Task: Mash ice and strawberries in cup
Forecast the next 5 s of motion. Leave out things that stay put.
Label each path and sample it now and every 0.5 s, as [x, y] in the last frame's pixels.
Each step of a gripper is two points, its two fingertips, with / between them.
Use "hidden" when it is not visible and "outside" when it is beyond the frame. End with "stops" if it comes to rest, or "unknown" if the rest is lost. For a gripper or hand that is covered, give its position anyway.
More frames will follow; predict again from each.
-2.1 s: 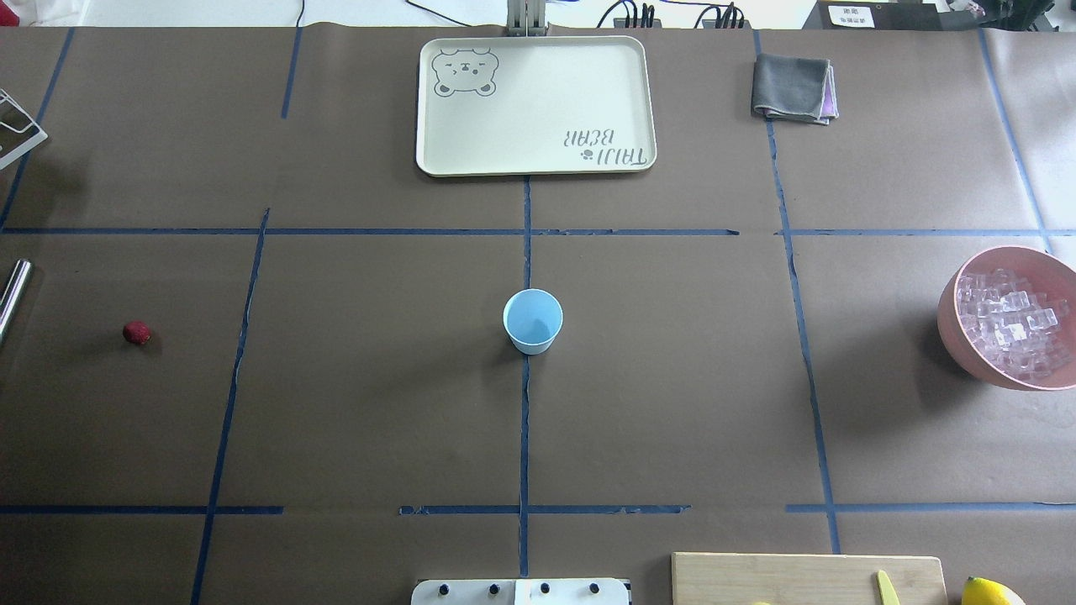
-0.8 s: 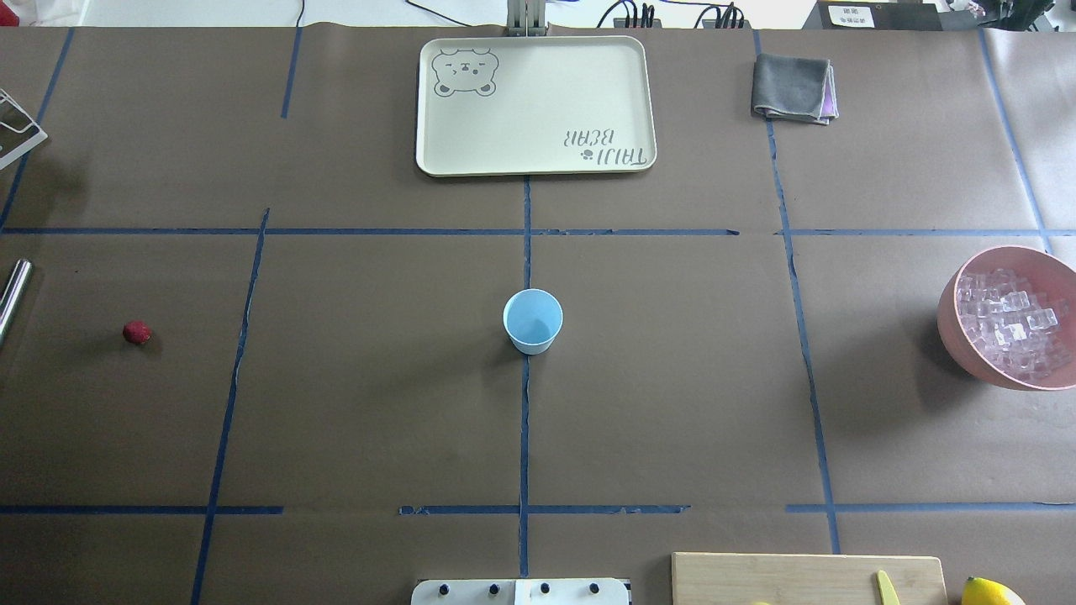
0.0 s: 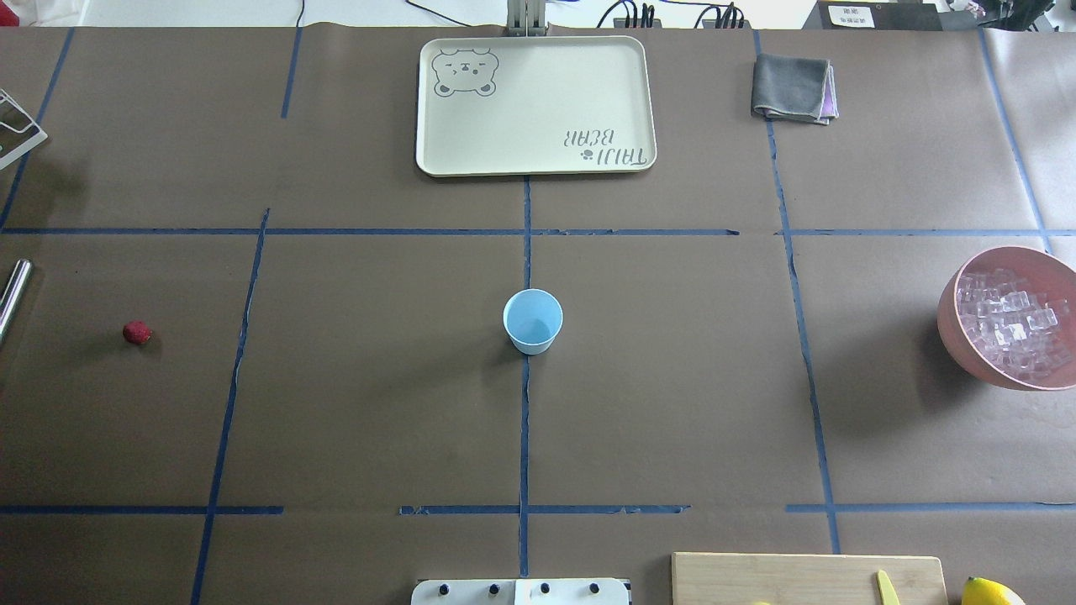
clear ice cube: [1012, 331] [1012, 331] [1012, 331] [1012, 331] [1012, 331] [1012, 331] [1015, 329] [1019, 327] [946, 319] [791, 304] [637, 289]
robot's right gripper: outside [1024, 289]/outside [1008, 316]/[1059, 316] [995, 330]/[1038, 329] [996, 332]/[1039, 330] [987, 333]/[1029, 330] [985, 331]/[1021, 329] [999, 329]/[1014, 328] [998, 291]/[1015, 289] [835, 235]/[853, 235] [628, 282]/[646, 284]

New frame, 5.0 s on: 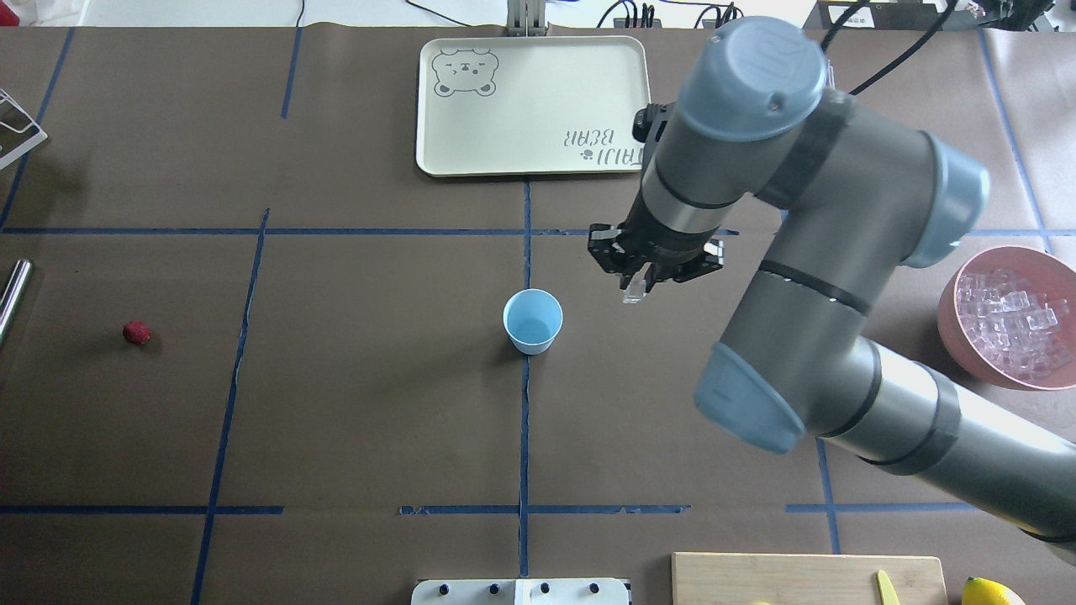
clear ice cube: [634, 289] [556, 293] [526, 296] [526, 298] [530, 311] [536, 326] stops
robot's right gripper: [626, 283]/[643, 285] [534, 289]/[551, 292] [517, 293]/[533, 295] [519, 295]/[535, 297] [515, 295]/[540, 298] [504, 291]/[549, 298] [490, 286]/[558, 296] [531, 258]/[605, 270] [741, 237]/[822, 240] [967, 262]/[1045, 257] [1024, 300]/outside

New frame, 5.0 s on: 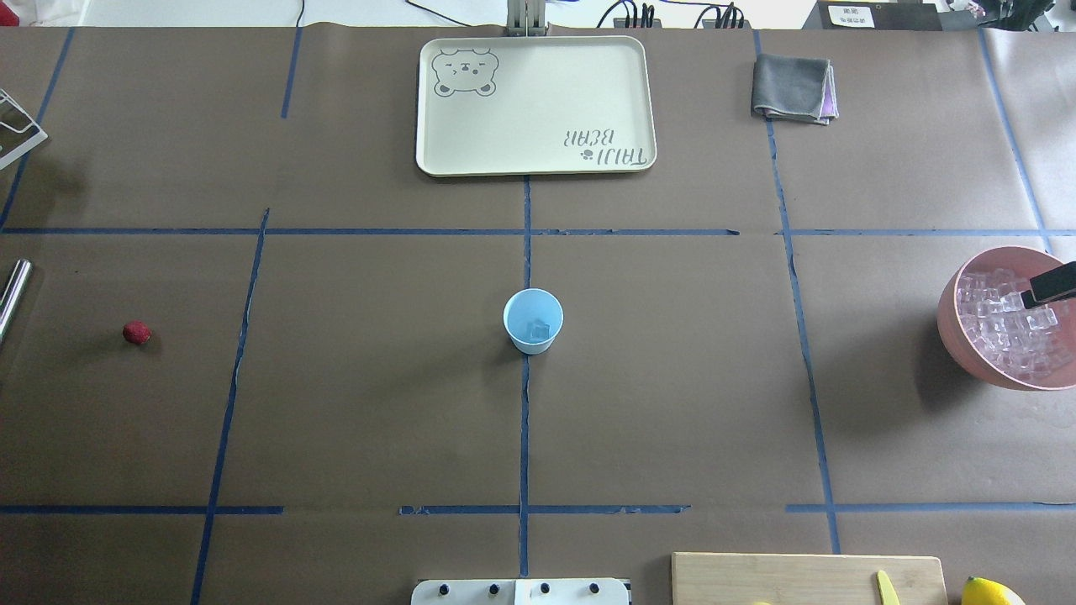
clear ice cube: [1041, 319] [1041, 319] [1041, 319] [1041, 319] [1041, 319] [1041, 319] [1041, 319] [1041, 320] [1052, 323] [1057, 321] [907, 282]
robot's right gripper: [1024, 301]/outside [1033, 308]/[1073, 306] [1031, 314]/[1074, 312] [1022, 323]/[1066, 320] [1020, 322]/[1062, 319] [1016, 318]/[1058, 315] [1018, 320]/[1061, 318] [1020, 321]/[1058, 318] [1031, 318]/[1047, 317] [1052, 316]/[1070, 315] [906, 253]/[925, 252]

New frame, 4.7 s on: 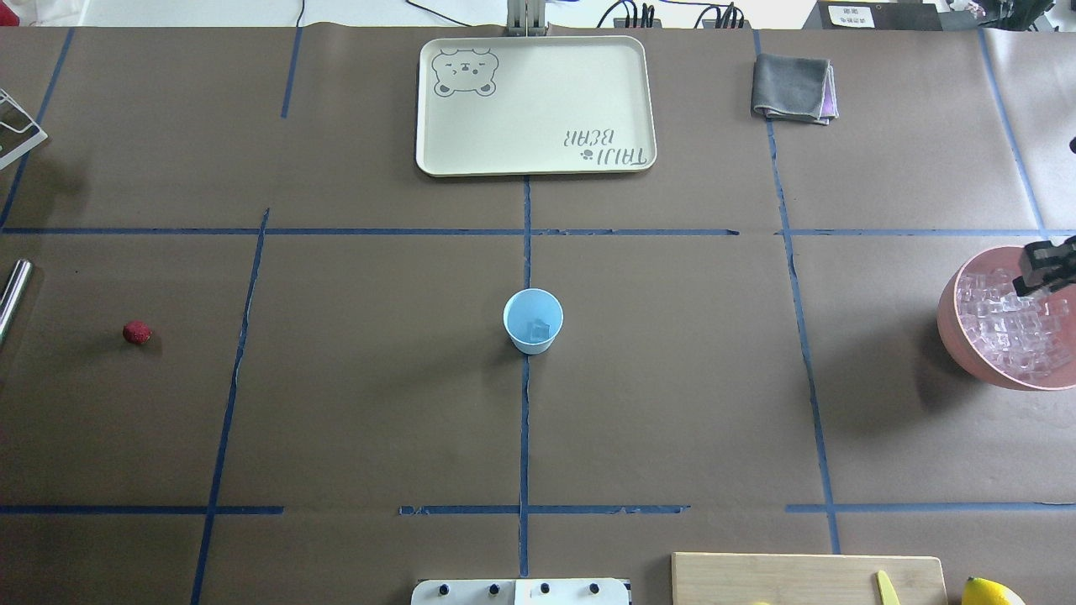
clear ice cube: [1029, 296] [802, 270] [621, 275] [563, 293] [528, 305] [528, 308] [527, 316] [525, 323] stops
robot's right gripper: [1013, 288]/[1032, 287] [783, 247]/[802, 248] [605, 276]/[623, 278] [528, 299]/[545, 302] [521, 304]/[537, 307] [519, 304]/[540, 307] [510, 302]/[553, 308] [498, 293]/[567, 304] [599, 272]/[673, 280] [781, 268]/[862, 269] [944, 265]/[1024, 261]

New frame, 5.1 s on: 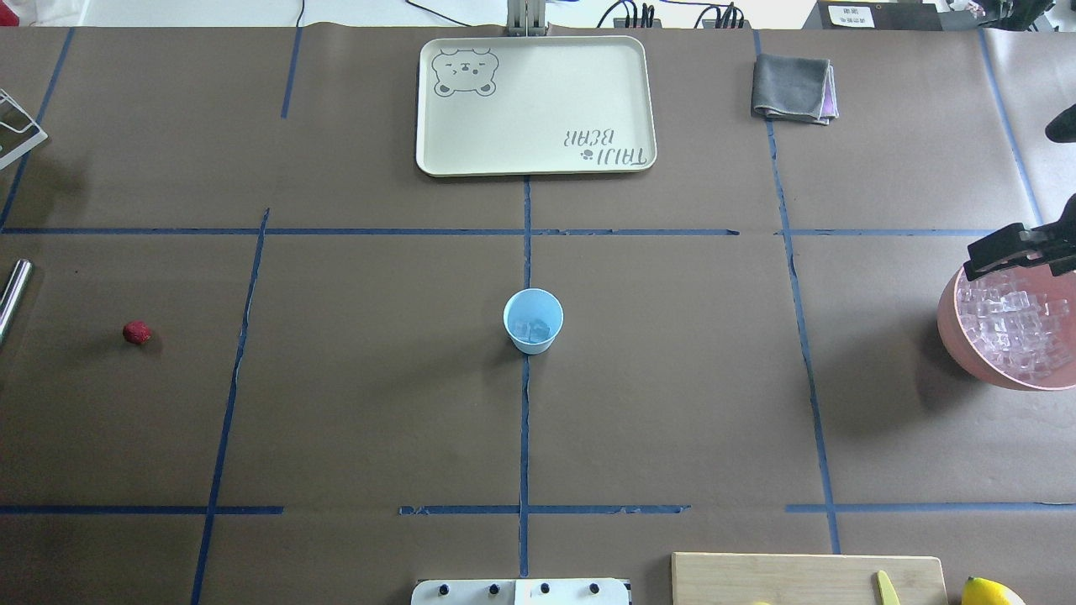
clear ice cube: [1015, 302] [1015, 302] [1015, 302] [1015, 302] [1015, 302] [1015, 302] [1015, 306] [955, 288] [886, 267] [816, 246] [711, 261]
robot's right gripper: [968, 274]/[1046, 269] [988, 296]/[1058, 291] [996, 307]/[1056, 304] [996, 309]/[1047, 303] [988, 302]/[1039, 297] [989, 303]/[1040, 298] [991, 305]/[1038, 301] [1001, 298]/[1017, 296] [1018, 265]/[1037, 264] [846, 234]/[864, 235] [608, 277]/[626, 280]

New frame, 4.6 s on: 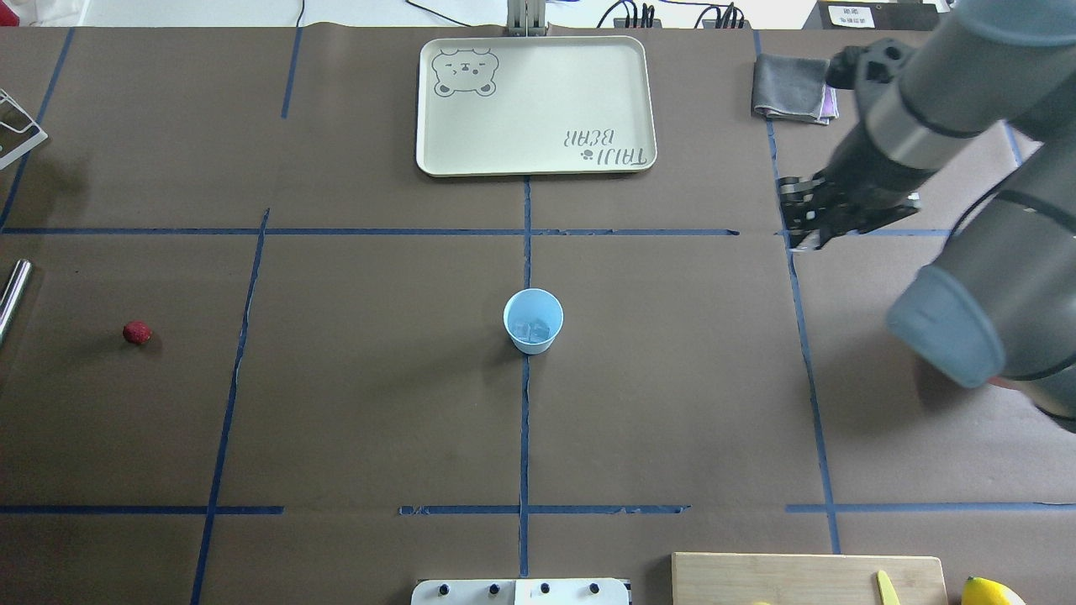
clear ice cube: [804, 242] [690, 265] [577, 289] [523, 304] [528, 308] [528, 311] [531, 315] [533, 320] stops
robot's left gripper: outside outside outside outside outside outside outside outside outside [59, 289]/[125, 286] [94, 311]/[156, 309]
robot's right gripper: [798, 241]/[817, 242] [576, 283]/[593, 285] [515, 296]/[532, 299] [519, 303]/[535, 306] [524, 308]/[540, 311] [513, 306]/[551, 312] [501, 302]/[559, 312] [500, 290]/[571, 303] [610, 237]/[685, 241] [831, 177]/[904, 166] [968, 193]/[1038, 182]

